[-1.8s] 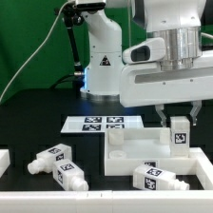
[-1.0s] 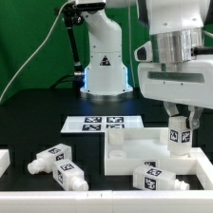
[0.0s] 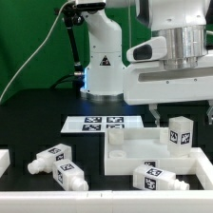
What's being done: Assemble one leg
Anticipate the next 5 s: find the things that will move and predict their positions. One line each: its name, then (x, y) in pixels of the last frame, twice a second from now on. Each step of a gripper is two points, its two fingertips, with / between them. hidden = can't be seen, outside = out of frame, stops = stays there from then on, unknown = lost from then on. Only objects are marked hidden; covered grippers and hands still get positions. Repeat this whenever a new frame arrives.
gripper: (166, 126)/(203, 124) (165, 131)/(197, 125) (171, 130)/(190, 126) (173, 129)/(188, 127) (172, 128)/(188, 128) (174, 127)/(187, 129) (167, 126)/(194, 129) (162, 127)/(200, 126) (162, 132)/(197, 127) (165, 132)/(187, 128) (169, 131)/(183, 129)

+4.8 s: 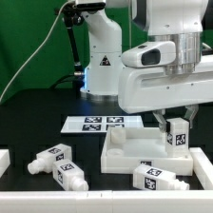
white table leg with markers: (177, 138) (178, 138) (178, 138) (179, 137) (180, 138) (180, 138) (180, 138) (180, 138) (180, 138) (177, 137) (172, 137)
white square tabletop: (148, 150) (148, 150) (149, 150) (150, 150) (150, 150) (150, 150) (150, 150) (150, 150) (150, 150) (151, 148) (153, 145)
gripper: (169, 131)/(183, 129) (169, 130)/(185, 129) (171, 129)/(185, 130) (176, 128)/(187, 131) (169, 125)/(203, 129) (168, 128)/(205, 126) (167, 131)/(199, 126) (173, 130)/(191, 127) (174, 130)/(188, 128) (171, 129)/(187, 130) (167, 127)/(180, 130)

